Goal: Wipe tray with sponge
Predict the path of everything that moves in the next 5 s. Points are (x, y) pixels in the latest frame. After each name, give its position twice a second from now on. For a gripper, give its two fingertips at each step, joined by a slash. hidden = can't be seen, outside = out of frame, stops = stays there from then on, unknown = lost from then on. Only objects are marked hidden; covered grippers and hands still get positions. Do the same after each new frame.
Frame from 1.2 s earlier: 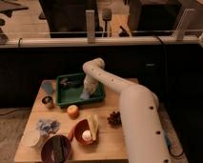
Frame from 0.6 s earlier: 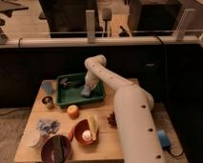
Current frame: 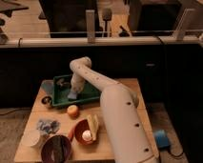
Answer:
blue sponge: (73, 95) (75, 99) (86, 97) (91, 94) stops
robot's right gripper: (75, 92)/(74, 92) (77, 96)/(76, 96) (89, 93)/(87, 93) (94, 89)/(93, 89) stops

